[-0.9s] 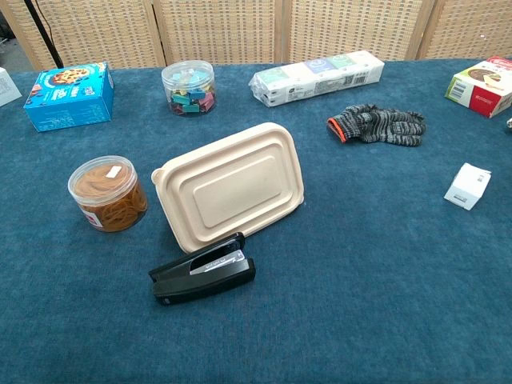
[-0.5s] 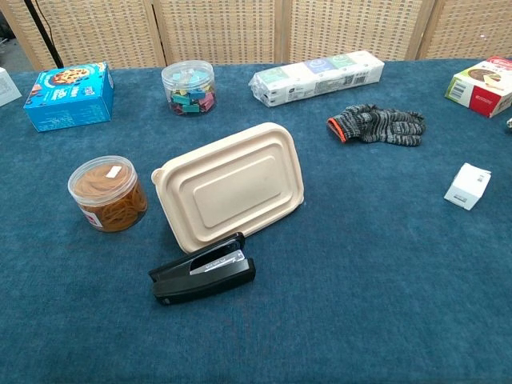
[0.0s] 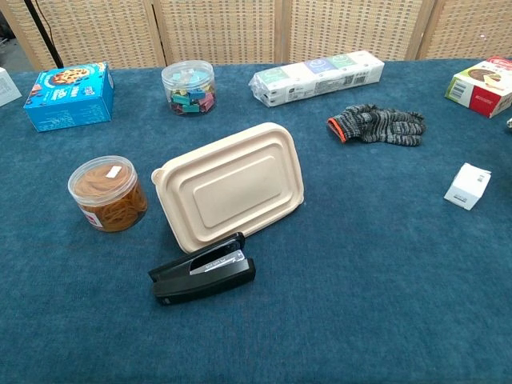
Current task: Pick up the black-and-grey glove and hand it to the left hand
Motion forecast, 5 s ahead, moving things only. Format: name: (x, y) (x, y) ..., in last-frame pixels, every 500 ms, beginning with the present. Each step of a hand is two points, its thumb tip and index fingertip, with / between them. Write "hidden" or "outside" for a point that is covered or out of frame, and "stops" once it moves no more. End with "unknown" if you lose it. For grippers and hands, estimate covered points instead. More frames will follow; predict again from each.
black-and-grey glove with orange cuff: (378, 126) (378, 126) (378, 126) (378, 126) (378, 124) (379, 107) (360, 97) (324, 83) (282, 78) (264, 84) (263, 81)
right robot hand: outside (415, 129)/(386, 66) (394, 139)/(368, 81) (389, 149)/(369, 105) (382, 139)/(373, 112) (380, 115)/(370, 99) (362, 103)/(353, 85) (326, 88)/(320, 68) (282, 83)/(278, 62) (261, 88)/(258, 66) (261, 84)/(258, 63)
left robot hand: outside outside outside outside outside outside outside (28, 162)/(116, 49) (92, 153)/(178, 40) (120, 162)/(202, 55) (139, 168)/(221, 67)

